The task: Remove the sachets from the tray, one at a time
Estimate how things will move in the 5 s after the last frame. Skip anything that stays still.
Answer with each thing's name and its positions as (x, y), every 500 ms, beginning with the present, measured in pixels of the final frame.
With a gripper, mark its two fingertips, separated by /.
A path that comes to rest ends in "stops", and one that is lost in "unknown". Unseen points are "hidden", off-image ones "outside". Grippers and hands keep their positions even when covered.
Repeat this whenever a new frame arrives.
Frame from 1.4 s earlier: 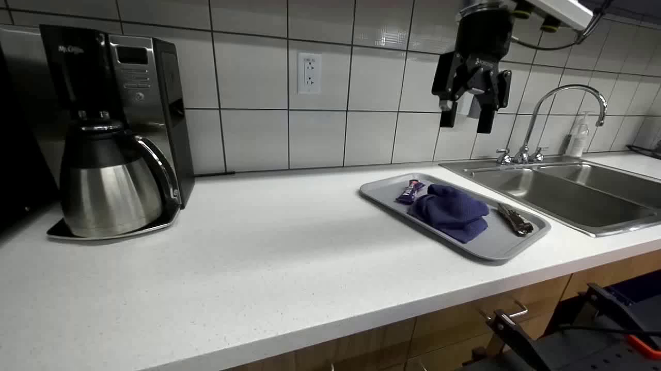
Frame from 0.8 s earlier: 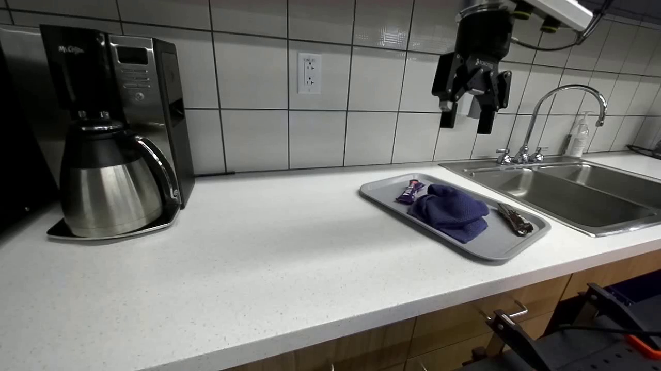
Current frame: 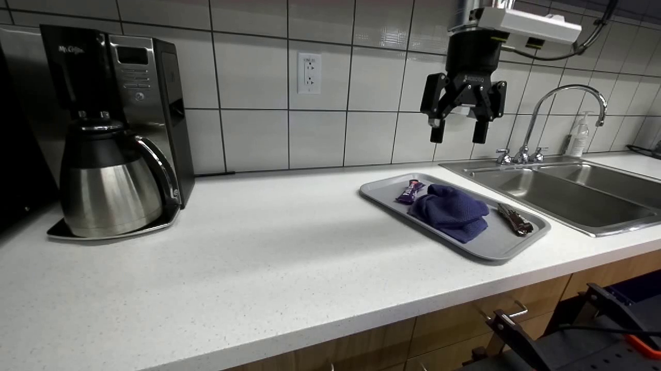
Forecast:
gripper: (476, 143)/(439, 143) (469, 152)/(429, 154) (459, 161)/(419, 163) (444, 165)/(406, 165) (435, 169)/(399, 168) (430, 172)/(397, 170) (425, 177)/(392, 176) (420, 181)/(389, 180) (420, 188)/(389, 186) stops

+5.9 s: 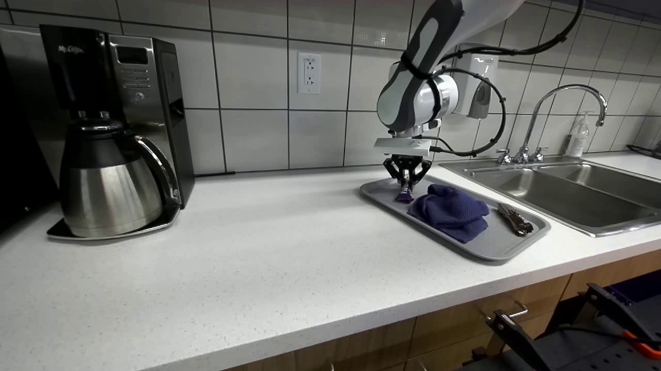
purple snack sachet: (406, 190) (404, 175) (393, 168) (369, 168) (349, 172) (343, 181) (339, 191) (337, 199) (338, 206) (339, 212) (339, 212)
gripper: (411, 191)/(404, 191) (409, 179)/(403, 179) (397, 175)/(391, 174) (373, 176)/(366, 175) (353, 180)/(346, 179) (344, 188)/(337, 187) (342, 198)/(335, 198) (341, 206)/(334, 205) (345, 209)/(331, 208) (356, 199)/(325, 198) (364, 185)/(331, 182)

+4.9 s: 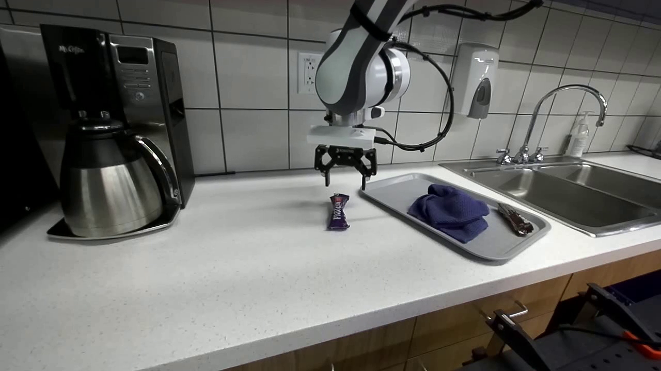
gripper: (362, 188)/(329, 186) (374, 177)/(341, 174) (398, 172)/(364, 169) (425, 170)/(389, 166) (455, 171)/(418, 166) (489, 174)/(450, 170) (514, 181)/(474, 178) (538, 190)/(495, 187) (541, 198)/(499, 195) (538, 207)/(497, 204) (537, 214)/(496, 211)

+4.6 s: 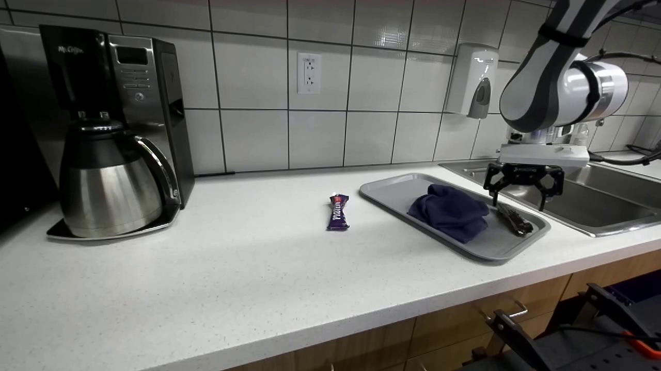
dark brown snack sachet: (514, 218) (514, 218) (514, 218) (515, 218) (514, 216) (510, 206) (514, 192) (525, 187) (537, 187) (543, 193) (544, 199)
gripper: (538, 209)/(496, 206) (537, 215)/(496, 212) (537, 218)/(496, 215) (525, 222)/(504, 220) (517, 220)/(509, 219) (512, 210)/(504, 209) (515, 195)/(507, 194) (526, 188)/(518, 188) (537, 190)/(529, 190) (543, 199)/(535, 198) (544, 204)/(536, 204)

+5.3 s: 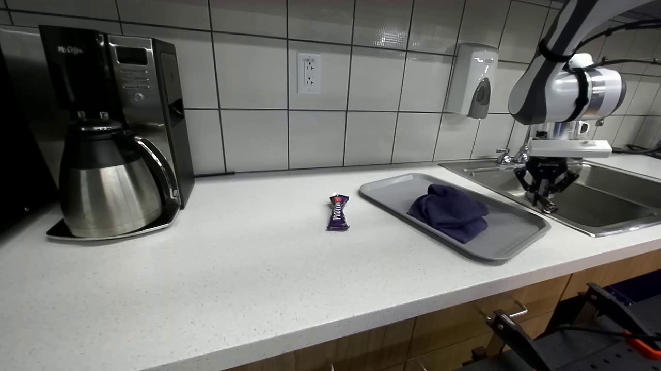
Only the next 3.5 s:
gripper: (544, 206)/(536, 206) (545, 207)/(532, 207) (555, 203)/(522, 202) (550, 199)/(513, 198) (534, 188)/(499, 187) (518, 180)/(483, 180) (503, 172)/(469, 171) (491, 165)/(457, 165)

